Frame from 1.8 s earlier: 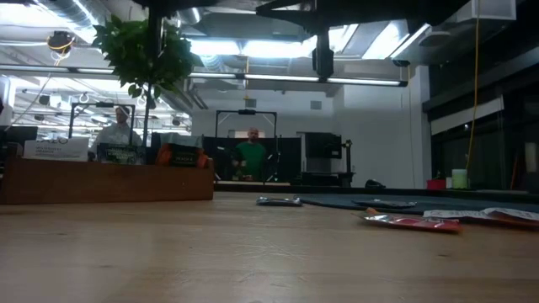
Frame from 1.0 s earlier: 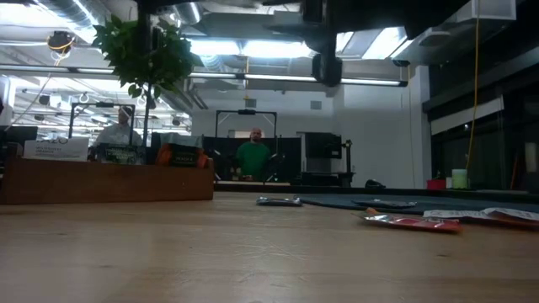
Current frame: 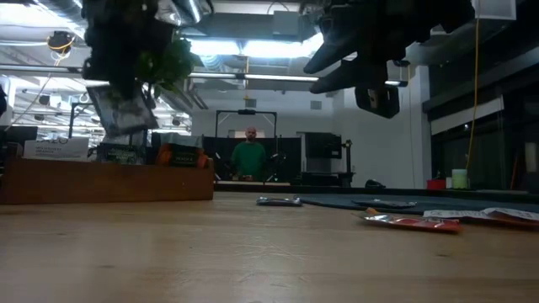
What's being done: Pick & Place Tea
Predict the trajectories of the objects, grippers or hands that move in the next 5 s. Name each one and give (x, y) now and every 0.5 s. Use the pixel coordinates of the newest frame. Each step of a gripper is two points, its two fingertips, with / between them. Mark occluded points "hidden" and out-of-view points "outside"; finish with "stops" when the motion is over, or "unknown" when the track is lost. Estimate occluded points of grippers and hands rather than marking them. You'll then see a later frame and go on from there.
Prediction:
dark green tea packet: (123, 109) (123, 139) (126, 149) (121, 161) (122, 166) stops
robot's left gripper: (129, 98)/(129, 98) (132, 133)/(132, 132) (135, 136)/(135, 136) (130, 153)/(130, 153) (132, 149)/(132, 148) (149, 122)/(153, 118) (240, 11)/outside (266, 66)/(273, 55) (287, 132)/(298, 121) (286, 139)/(297, 129) (287, 139)/(298, 129)
robot's right gripper: (306, 74)/(311, 91) (306, 74)/(312, 91) (306, 74)/(311, 91) (306, 75)/(312, 92) (305, 77)/(311, 93) (305, 77)/(311, 94) (346, 113)/(352, 127) (410, 149)/(415, 159) (416, 169)/(417, 169) (420, 213)/(420, 213) (410, 215)/(410, 215)

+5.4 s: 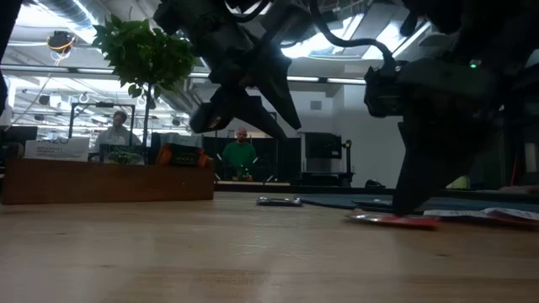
red-orange tea packet: (393, 220) (380, 220) (365, 219) (354, 218) (354, 218) (352, 218) (341, 215) (330, 212) (332, 212) stops
robot's left gripper: (285, 138)/(296, 127) (287, 184)/(300, 173) (277, 209)/(302, 189) (283, 213)/(309, 193) (288, 210)/(313, 189) (287, 212)/(312, 191) (287, 218)/(312, 198) (290, 218)/(313, 200) (288, 217)/(308, 199) (289, 173)/(305, 152) (287, 171)/(302, 156)
robot's right gripper: (395, 216)/(395, 216) (382, 219)/(382, 219) (357, 210)/(357, 210) (348, 177)/(348, 178) (425, 198)/(425, 198) (403, 240)/(403, 240) (361, 225)/(361, 225) (363, 227)/(363, 227) (372, 230)/(372, 230) (394, 188)/(394, 189) (369, 178)/(369, 178)

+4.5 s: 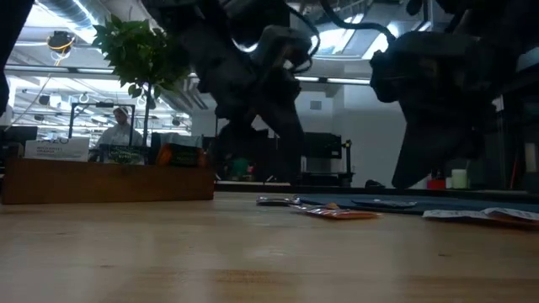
red-orange tea packet: (335, 212) (335, 212) (328, 213) (320, 214) (318, 213) (314, 212) (307, 208) (291, 191) (254, 140) (216, 91) (188, 109)
robot's left gripper: (289, 173)/(305, 152) (287, 171)/(302, 156) (291, 189)/(307, 175) (280, 200)/(297, 185) (276, 222)/(295, 207) (281, 221)/(291, 212) (283, 214)/(283, 214) (271, 187)/(271, 187) (236, 133)/(236, 133) (206, 82)/(206, 82) (182, 99)/(182, 99)
robot's right gripper: (394, 188)/(394, 189) (369, 178)/(369, 178) (349, 197)/(349, 197) (342, 218)/(342, 218) (338, 216)/(338, 216) (331, 214)/(331, 214) (331, 212)/(332, 214) (346, 146)/(348, 150) (377, 144)/(378, 148) (375, 149)/(377, 153) (361, 149)/(363, 153)

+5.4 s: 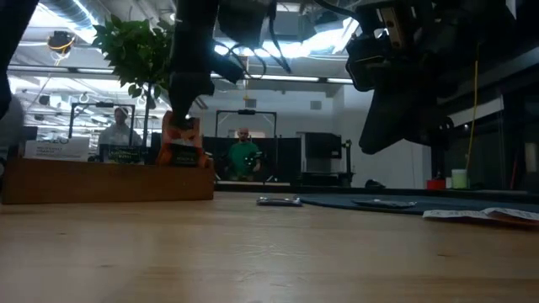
dark green tea packet: (123, 168) (123, 168) (123, 168) (123, 168) (123, 168) (123, 168) (123, 168) (120, 168) (109, 167) stops
red-orange tea packet: (181, 136) (181, 146) (181, 155) (181, 164) (181, 164) (181, 164) (180, 165) (174, 167) (161, 168) stops
wooden tea box: (108, 180) (108, 180) (108, 180) (108, 180) (108, 180) (108, 180) (108, 180) (105, 180) (94, 179) stops
robot's left gripper: (177, 122)/(177, 122) (170, 136)/(170, 136) (174, 145)/(174, 146) (186, 131)/(187, 132) (184, 118)/(188, 120) (196, 124)/(199, 123) (190, 140)/(192, 140) (169, 149)/(171, 151) (169, 126)/(170, 129) (199, 98)/(202, 96) (248, 97)/(253, 92)
robot's right gripper: (361, 149)/(364, 153) (362, 150)/(364, 153) (361, 149)/(364, 153) (361, 149)/(363, 153) (362, 150)/(364, 153) (355, 150)/(357, 153) (355, 150)/(357, 153) (356, 152)/(359, 155) (357, 152)/(359, 155) (351, 154)/(353, 157) (381, 184)/(381, 185)

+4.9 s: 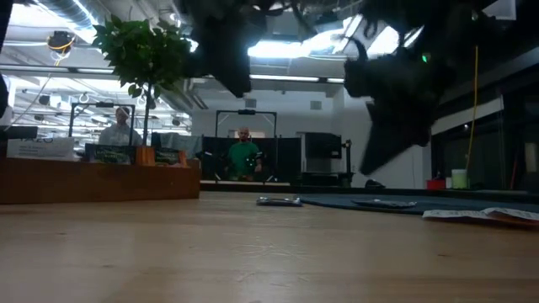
white and orange tea packet: (521, 217) (521, 217) (521, 217) (487, 217) (452, 217) (417, 216) (392, 214) (390, 214) (385, 211) (378, 209) (354, 195)
white and orange tea packet: (466, 215) (466, 215) (466, 215) (426, 214) (385, 212) (345, 210) (329, 209) stops
robot's left gripper: (241, 96)/(246, 91) (256, 91)/(261, 86) (305, 65)/(308, 57) (302, 122)/(306, 114) (310, 154)/(316, 146) (326, 140)/(333, 131) (325, 147)/(332, 138) (322, 176)/(331, 168) (318, 212)/(339, 197) (331, 219)/(356, 200) (339, 218)/(341, 217)
robot's right gripper: (362, 174)/(362, 174) (402, 189)/(403, 189) (503, 148)/(503, 148) outside (508, 242)/(510, 243) (404, 221)/(405, 222) (404, 164)/(404, 164) (446, 191)/(447, 192) (430, 208)/(431, 208) (410, 218)/(410, 218) (409, 218)/(410, 218)

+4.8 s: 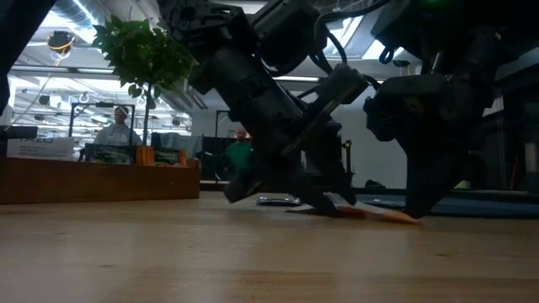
white and orange tea packet: (372, 210) (327, 174) (283, 138) (236, 106) (184, 91) (139, 90) (103, 110) (67, 130) (45, 144) (44, 149) (42, 155)
robot's left gripper: (335, 219)/(350, 209) (337, 205)/(338, 205) (297, 129)/(298, 129) (212, 92)/(212, 92) (175, 91)/(175, 91) (114, 59)/(114, 59) (43, 90)/(43, 90) (27, 122)/(28, 122) (30, 135)/(30, 135) (30, 137)/(30, 137) (60, 108)/(62, 107)
robot's right gripper: (411, 218)/(411, 219) (412, 218)/(413, 219) (424, 213)/(424, 214) (423, 212)/(423, 213) (421, 211)/(421, 212) (421, 211)/(422, 212) (411, 209)/(411, 209) (408, 208)/(409, 209) (411, 207)/(412, 208) (411, 207)/(412, 208) (404, 204)/(405, 205)

